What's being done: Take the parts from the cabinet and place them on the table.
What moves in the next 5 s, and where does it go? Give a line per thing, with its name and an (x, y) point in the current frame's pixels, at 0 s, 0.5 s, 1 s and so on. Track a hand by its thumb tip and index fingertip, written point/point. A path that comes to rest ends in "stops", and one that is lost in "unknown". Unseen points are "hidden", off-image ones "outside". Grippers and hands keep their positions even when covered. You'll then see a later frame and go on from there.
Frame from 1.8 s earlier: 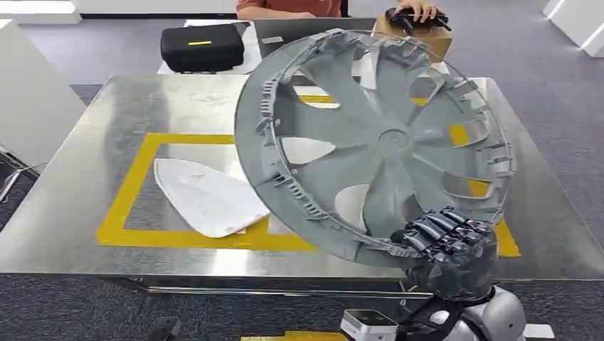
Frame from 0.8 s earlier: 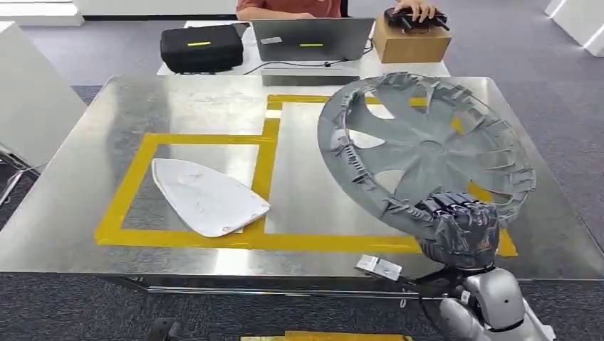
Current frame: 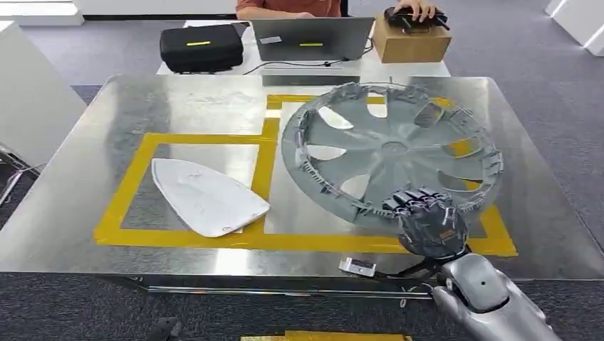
gray plastic hubcap: (392, 158) (376, 168) (361, 177) (356, 189) (349, 200) (344, 210) (344, 210) (342, 207) (330, 190) (318, 174) (304, 152)
white curved plastic cover: (209, 197) (209, 197) (209, 197) (207, 196) (203, 194) (199, 193) (197, 195) (200, 190) (193, 176) (187, 161) (179, 143)
right robot hand: (398, 201)/(384, 203) (385, 210)/(373, 209) (371, 219)/(361, 215) (356, 235)/(353, 213) (346, 249)/(345, 206) (339, 262)/(340, 199) (338, 281)/(362, 215) (366, 303)/(424, 244) (368, 291)/(427, 226) (370, 279)/(431, 208) (367, 269)/(427, 194)

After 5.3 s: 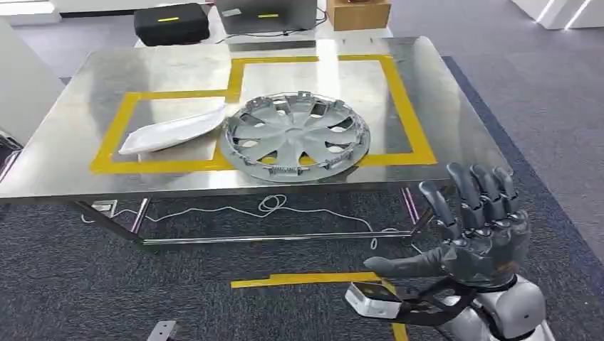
gray plastic hubcap: (295, 138) (308, 119) (296, 104) (304, 90) (298, 78) (292, 66) (289, 54) (295, 43) (295, 37) (304, 34) (338, 33)
white curved plastic cover: (174, 132) (194, 110) (187, 98) (200, 80) (201, 70) (202, 60) (206, 49) (214, 37) (215, 32) (225, 29) (260, 25)
right robot hand: (365, 263)/(424, 187) (377, 238)/(426, 178) (383, 293)/(413, 270) outside outside outside outside outside outside outside outside

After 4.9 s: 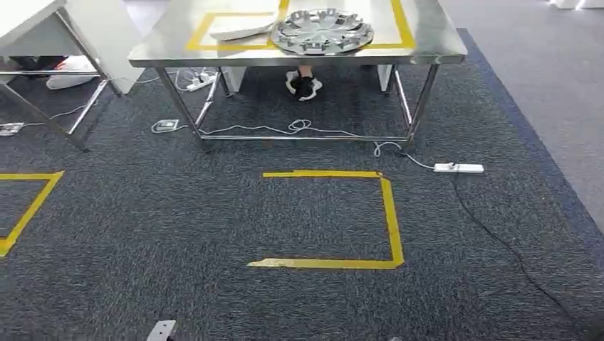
gray plastic hubcap: (322, 32) (401, 36) (468, 42) (569, 68) (600, 79) hidden hidden hidden hidden hidden hidden
white curved plastic cover: (243, 26) (325, 21) (389, 24) (493, 40) (569, 50) hidden hidden hidden hidden hidden hidden

